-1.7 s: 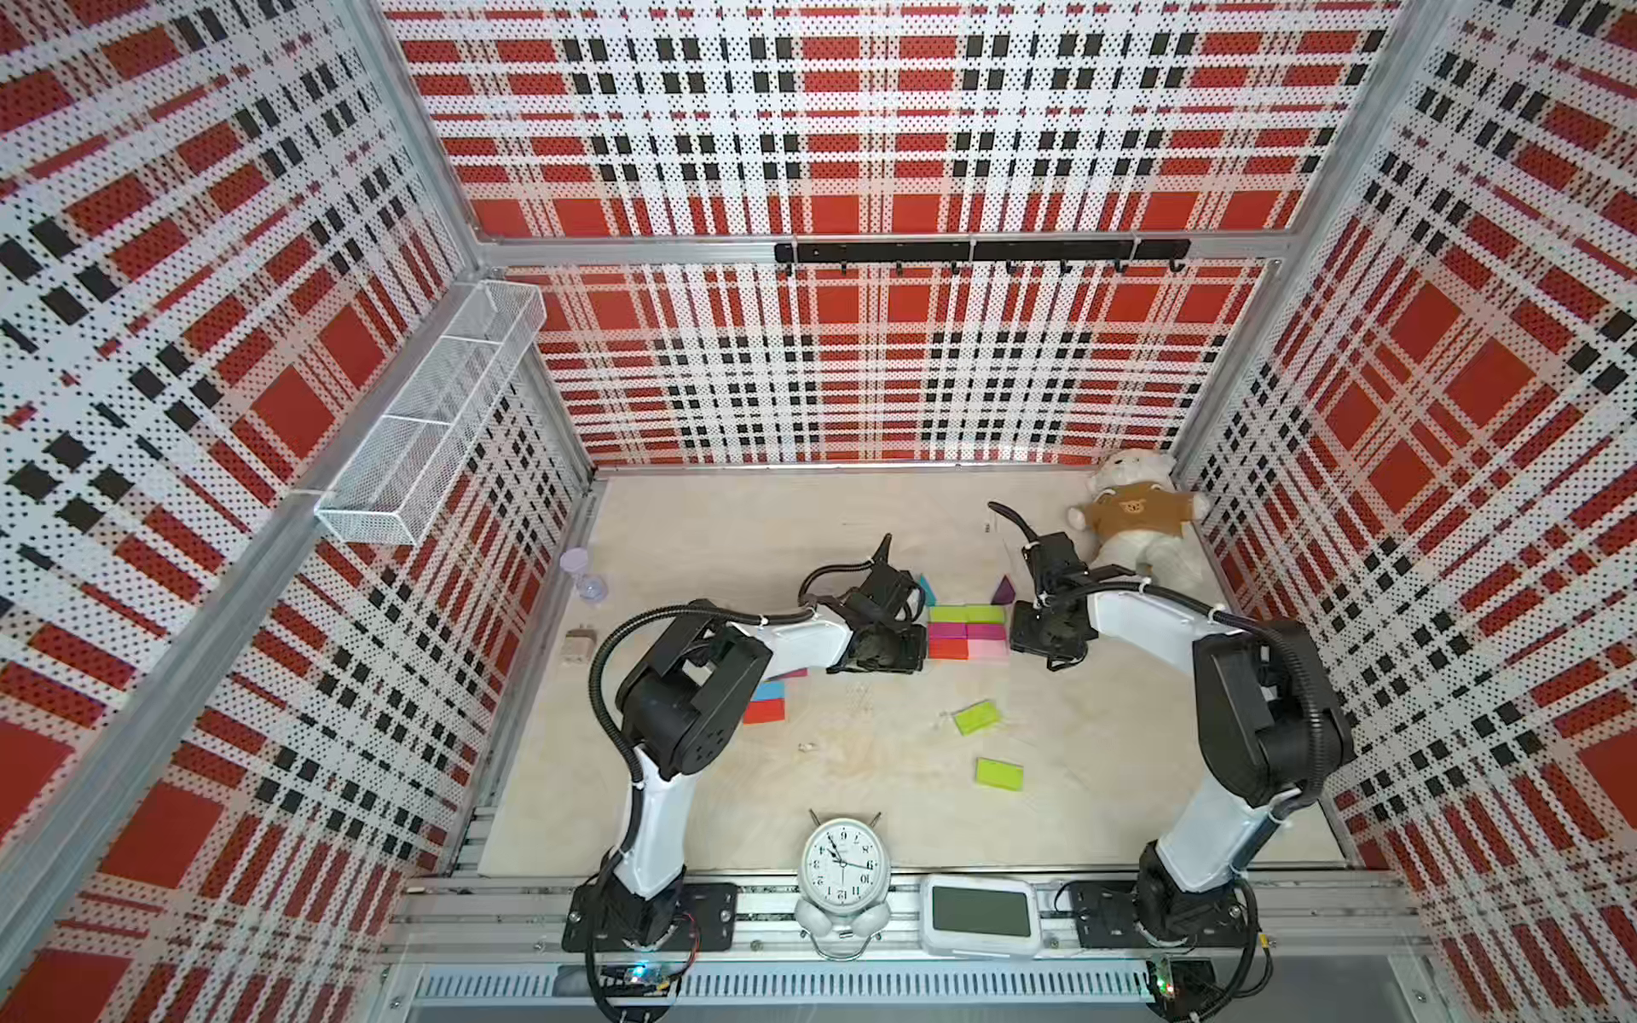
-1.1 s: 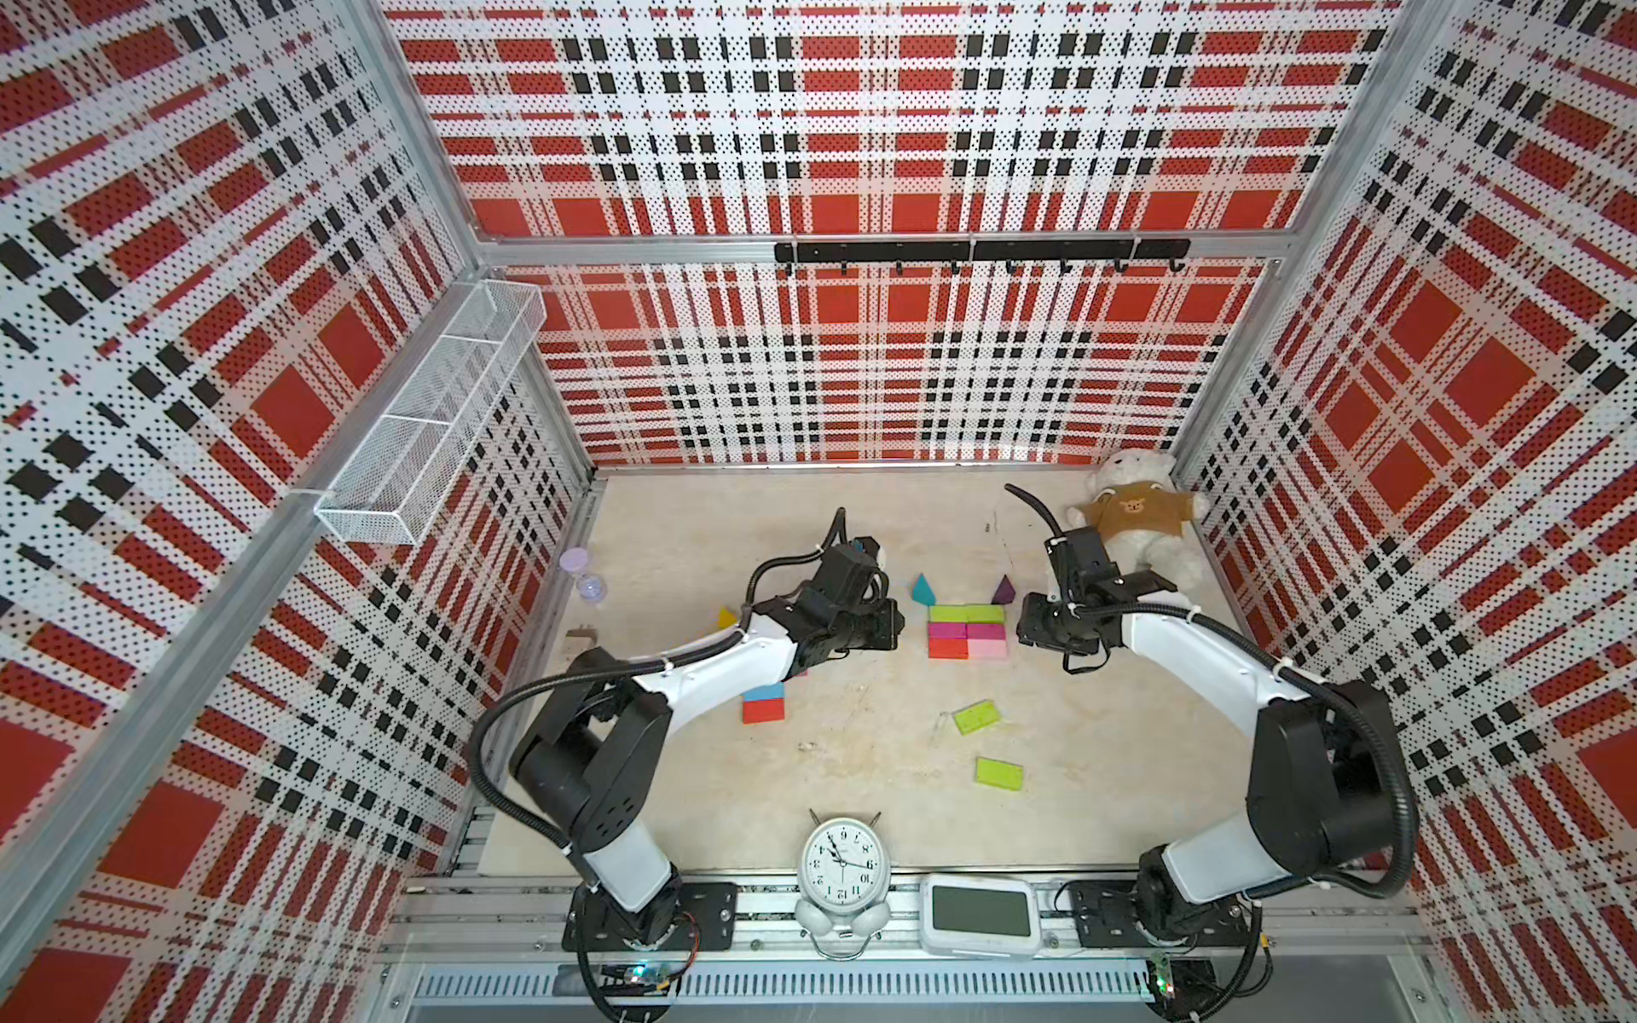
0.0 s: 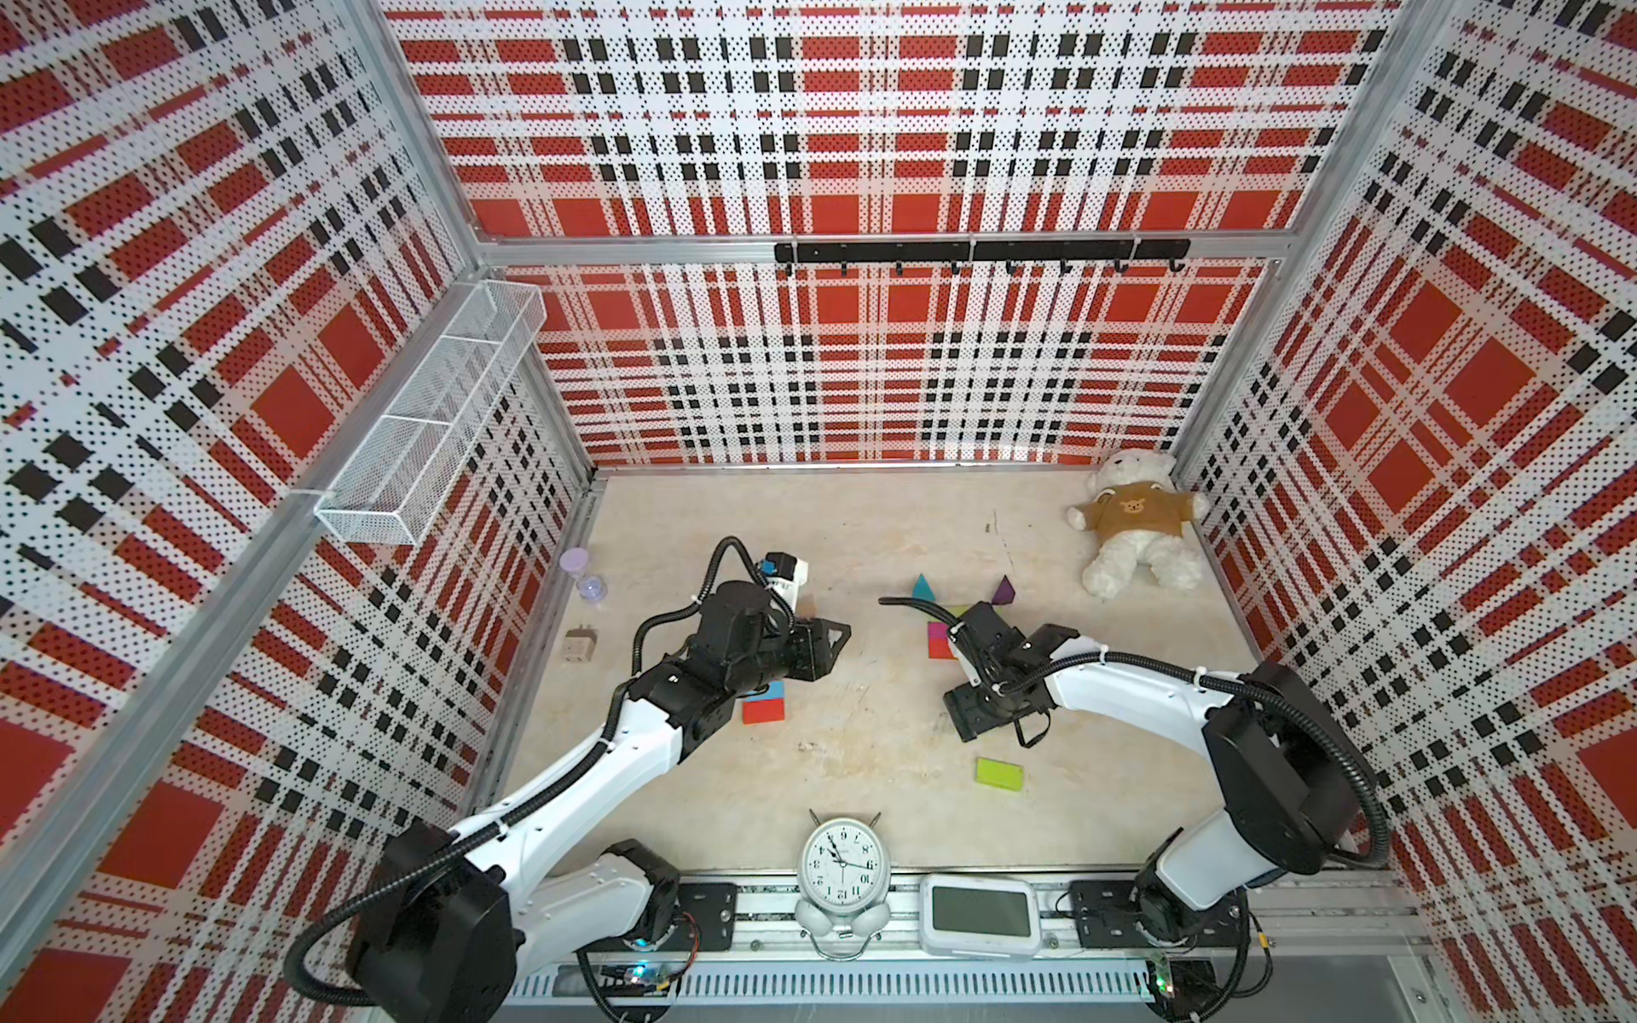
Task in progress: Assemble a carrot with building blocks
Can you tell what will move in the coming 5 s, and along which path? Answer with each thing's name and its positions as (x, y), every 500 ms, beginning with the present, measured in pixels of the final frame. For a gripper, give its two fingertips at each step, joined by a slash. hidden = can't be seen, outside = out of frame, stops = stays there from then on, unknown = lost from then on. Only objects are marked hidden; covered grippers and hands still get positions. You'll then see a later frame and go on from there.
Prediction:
robot's right gripper: (956, 724)/(1001, 704) (960, 722)/(995, 706) (952, 709)/(988, 701) (945, 689)/(982, 688) (952, 680)/(989, 681) (954, 671)/(990, 672) (951, 666)/(987, 666) (948, 665)/(991, 666) (949, 661)/(993, 661) (963, 669)/(1005, 671) (974, 703)/(1020, 707)

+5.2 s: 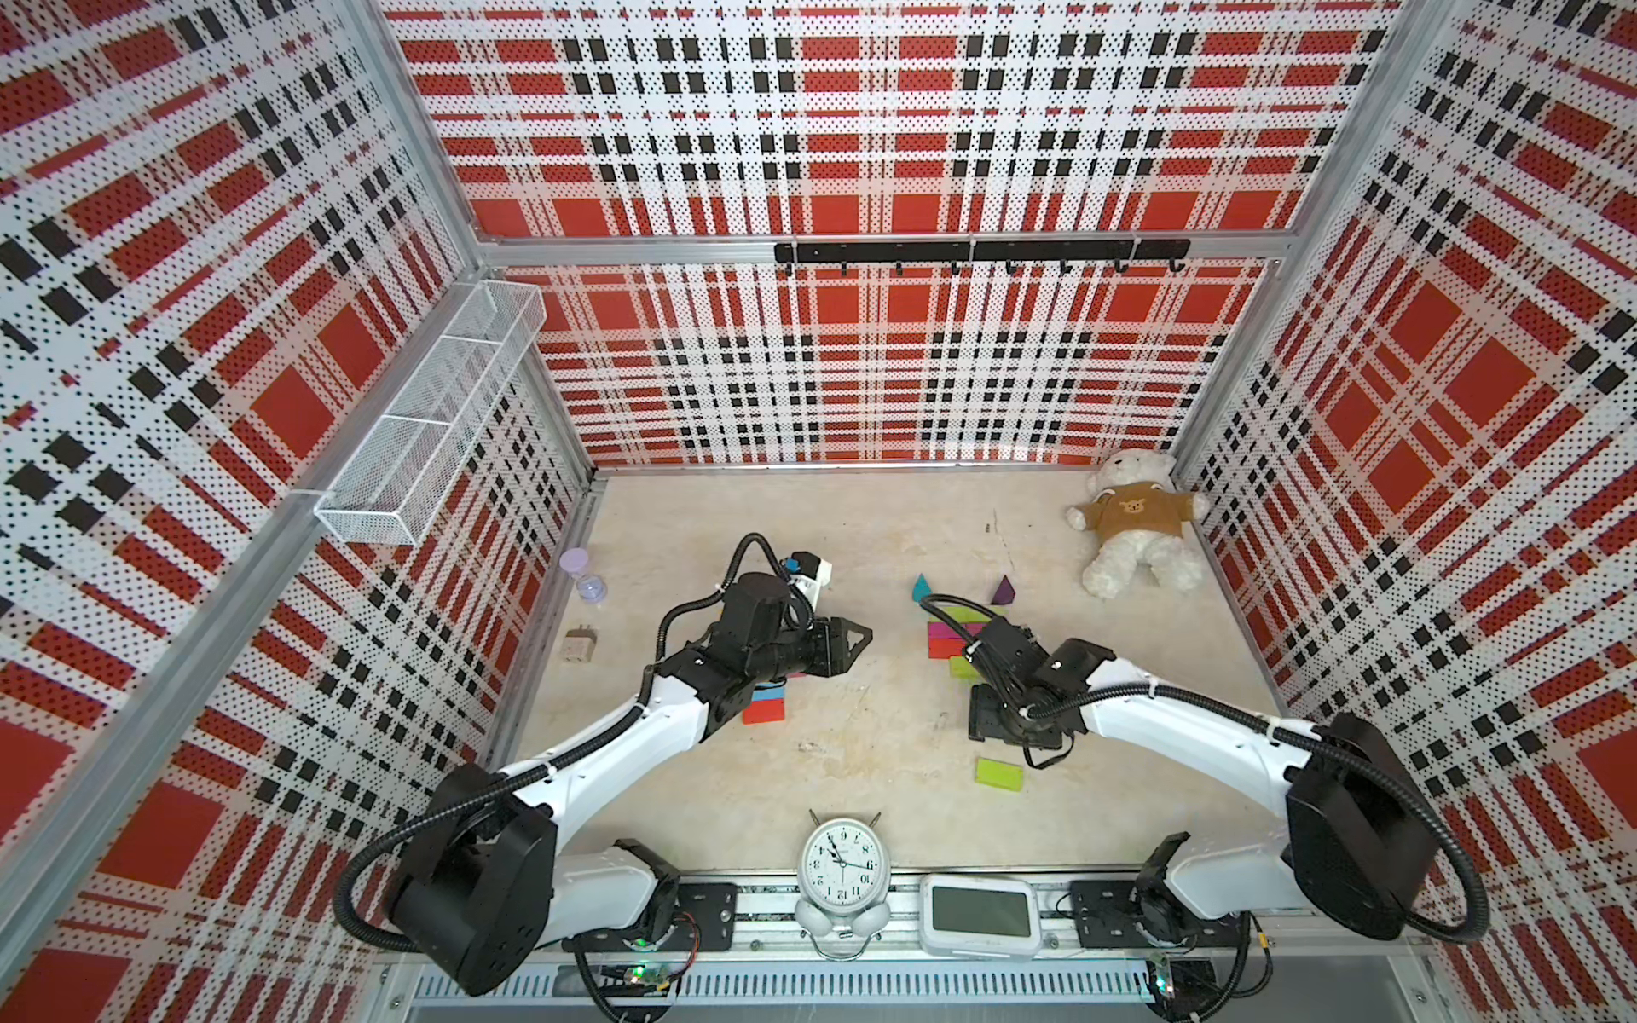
robot's right gripper: (976, 724)/(1024, 731) (981, 762)/(1036, 777) (975, 766)/(1032, 783) (970, 774)/(1019, 787) (975, 775)/(1022, 787) (979, 773)/(1021, 783) (981, 774)/(1022, 783) (981, 760)/(1022, 767) (960, 744)/(1001, 747) (957, 729)/(996, 731) (953, 708)/(991, 711)

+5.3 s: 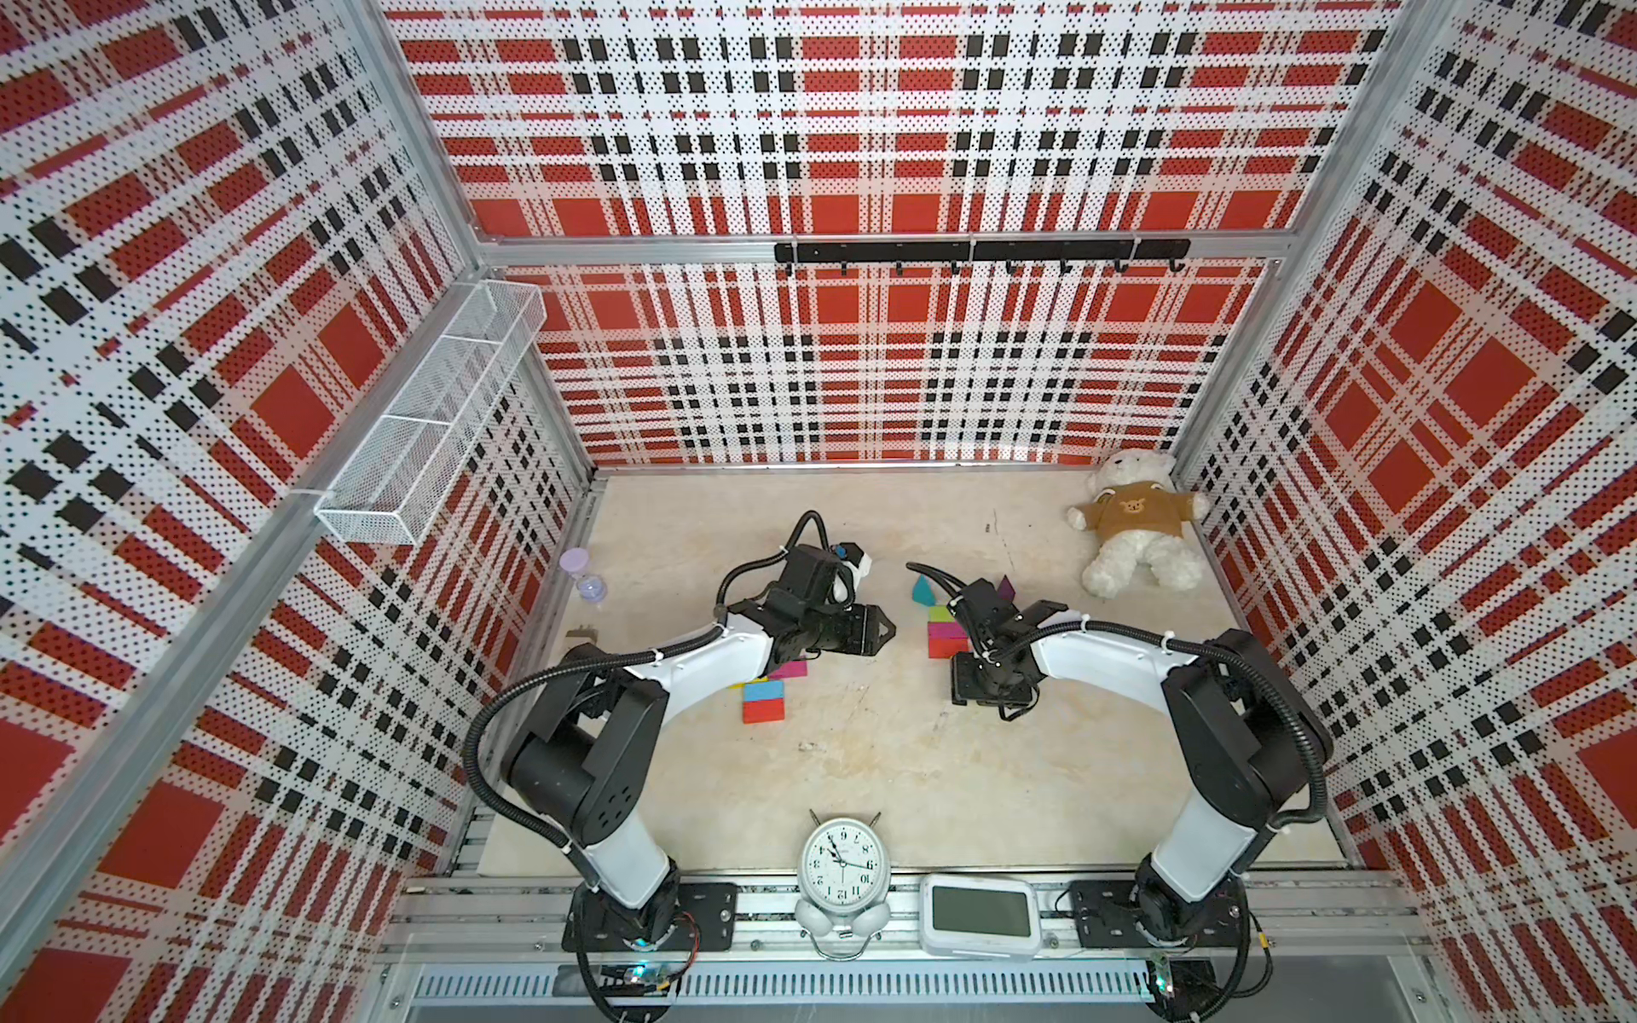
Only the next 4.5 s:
robot's left gripper: (869, 627)/(894, 631) (868, 631)/(893, 633) (868, 630)/(893, 632) (869, 630)/(893, 632) (869, 630)/(893, 632) (859, 614)/(888, 616) (745, 532)/(809, 530) (633, 573)/(702, 564) (648, 598)/(713, 593) (655, 604)/(717, 600)
robot's right gripper: (956, 696)/(994, 698) (954, 692)/(991, 693) (953, 692)/(991, 691) (951, 690)/(990, 690) (949, 689)/(993, 688) (971, 644)/(1019, 646) (1049, 563)/(1110, 583) (1071, 591)/(1136, 600) (1085, 585)/(1152, 594) (1070, 607)/(1132, 609)

